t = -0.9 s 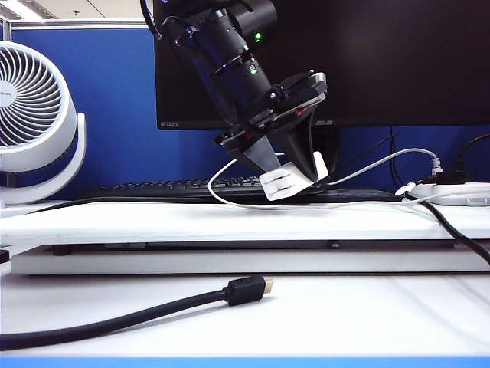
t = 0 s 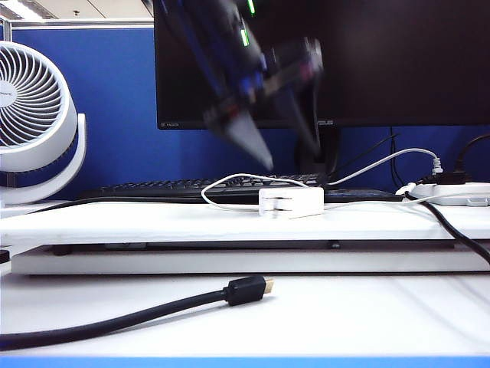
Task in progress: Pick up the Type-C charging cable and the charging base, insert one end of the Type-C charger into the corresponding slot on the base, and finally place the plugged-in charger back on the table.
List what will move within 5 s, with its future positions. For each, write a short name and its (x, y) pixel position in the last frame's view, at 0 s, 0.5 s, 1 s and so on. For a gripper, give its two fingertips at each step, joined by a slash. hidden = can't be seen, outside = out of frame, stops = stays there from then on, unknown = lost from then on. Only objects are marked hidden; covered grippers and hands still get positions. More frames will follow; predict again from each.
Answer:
robot's left gripper: (277, 169)/(324, 153) outside outside outside outside outside outside (64, 5)/(66, 2) outside outside outside
robot's right gripper: outside outside outside outside (453, 86)/(453, 86) outside stops

